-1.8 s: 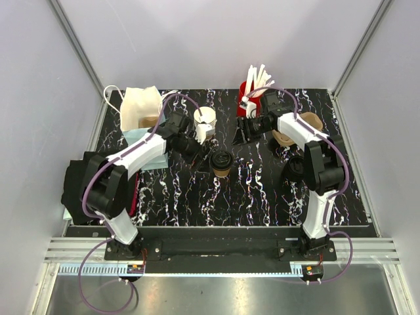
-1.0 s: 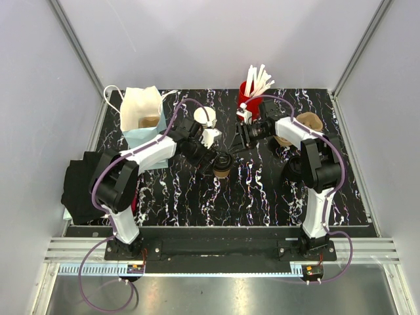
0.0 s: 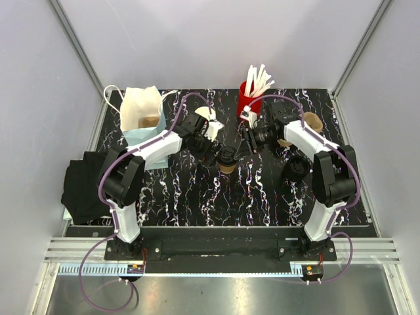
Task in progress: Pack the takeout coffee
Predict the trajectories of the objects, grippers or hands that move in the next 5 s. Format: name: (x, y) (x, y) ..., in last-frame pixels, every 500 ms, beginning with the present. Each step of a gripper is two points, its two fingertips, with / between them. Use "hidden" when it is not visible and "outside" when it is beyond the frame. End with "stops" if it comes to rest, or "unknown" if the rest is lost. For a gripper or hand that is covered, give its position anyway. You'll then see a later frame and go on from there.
brown coffee cup with black lid: (227, 159) (227, 160) (228, 161) (232, 165) (236, 165) (241, 158) (246, 153) (248, 153) stops
robot's left gripper: (200, 153)/(214, 165) (205, 155)/(218, 167) (205, 155)/(218, 167) (207, 147)/(222, 159) (206, 145)/(221, 157) (196, 138)/(212, 150) (194, 138)/(209, 151) (194, 140)/(209, 153) (213, 138)/(225, 153) (236, 149)/(247, 166) (233, 143)/(244, 160)
robot's right gripper: (235, 158)/(239, 156) (229, 145)/(234, 144) (230, 152)/(234, 152) (235, 161)/(239, 160) (240, 159)/(244, 157) (245, 152)/(250, 152) (251, 144)/(258, 146) (255, 145)/(267, 146) (268, 136)/(277, 136) (266, 152)/(273, 152) (263, 152)/(268, 152)

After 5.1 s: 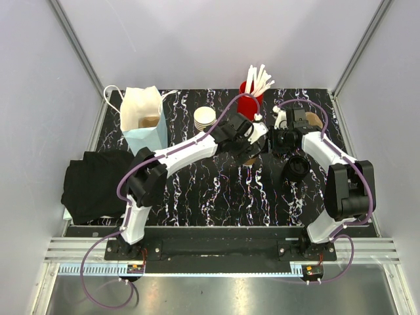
brown coffee cup with black lid: (250, 152) (249, 150) (248, 149) (248, 149) (248, 149) (248, 149) (248, 149) (249, 149) (250, 147) (249, 134) (251, 121)
robot's left gripper: (232, 142)/(244, 159) (227, 134)/(240, 151) (210, 127)/(224, 144) (196, 112)/(209, 130) (169, 114)/(185, 131) (150, 122)/(169, 136) (149, 122)/(169, 135) (149, 122)/(169, 135) (147, 119)/(168, 131) (145, 109)/(166, 121) (153, 114)/(164, 120)
robot's right gripper: (262, 152)/(267, 152) (261, 152)/(266, 152) (266, 142)/(275, 140) (253, 130)/(264, 123) (247, 144)/(254, 135) (246, 150)/(251, 142) (246, 152)/(249, 145) (247, 150)/(248, 149) (248, 148)/(248, 148) (246, 135)/(246, 135) (254, 118)/(254, 118)

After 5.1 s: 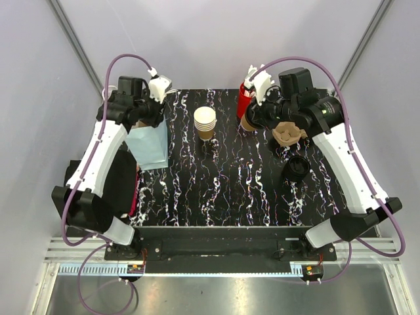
brown coffee cup with black lid: (251, 118) (253, 113) (256, 108) (261, 103) (269, 99) (269, 95) (253, 96) (239, 113) (237, 120) (235, 127) (234, 132)
light blue paper bag: (145, 128) (154, 132) (166, 142) (179, 154) (203, 148) (225, 142) stops
robot's left gripper: (157, 115)/(163, 119) (163, 124)/(163, 124) (162, 136)/(162, 136) (180, 155)/(180, 155) (210, 155)/(210, 155) (230, 140)/(235, 151) (210, 117)/(224, 141) (179, 107)/(197, 126) (193, 96)/(211, 110) (196, 90)/(213, 101) (200, 91)/(206, 94)
robot's right gripper: (254, 119)/(254, 119) (255, 114)/(255, 114) (256, 110)/(256, 110) (263, 105)/(263, 105) (272, 101)/(272, 101) (275, 95)/(275, 95) (255, 97)/(255, 97) (236, 111)/(236, 111) (232, 118)/(232, 118) (231, 122)/(231, 122) (232, 129)/(232, 129)

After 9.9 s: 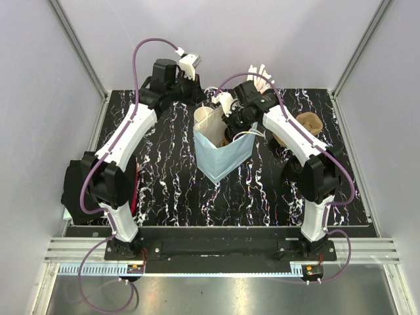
robot's right gripper: (232, 137)/(232, 137) (232, 137)/(232, 137) (232, 138)/(232, 138) (232, 140)/(232, 140) (232, 140)/(232, 140) (231, 139)/(231, 139) (230, 138)/(230, 138) (229, 140)/(230, 138) (227, 142)/(231, 136) (226, 145)/(233, 134) (226, 144)/(237, 130)

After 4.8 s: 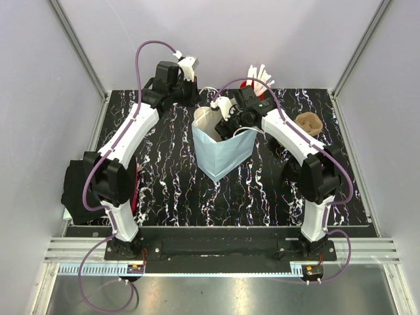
robot's left gripper: (200, 99)/(200, 99) (199, 99)/(201, 100) (198, 99)/(207, 101) (196, 97)/(212, 102) (191, 86)/(210, 94) (170, 71)/(193, 81) (165, 84)/(186, 92) (162, 104)/(181, 114) (157, 110)/(176, 121) (157, 113)/(176, 124) (158, 115)/(176, 125)
robot's right gripper: (225, 146)/(235, 133) (226, 139)/(237, 124) (229, 131)/(242, 112) (230, 130)/(243, 112) (235, 125)/(249, 105) (260, 98)/(283, 82) (278, 94)/(302, 86) (281, 83)/(291, 83) (275, 76)/(282, 76) (266, 96)/(274, 97) (263, 89)/(270, 89)

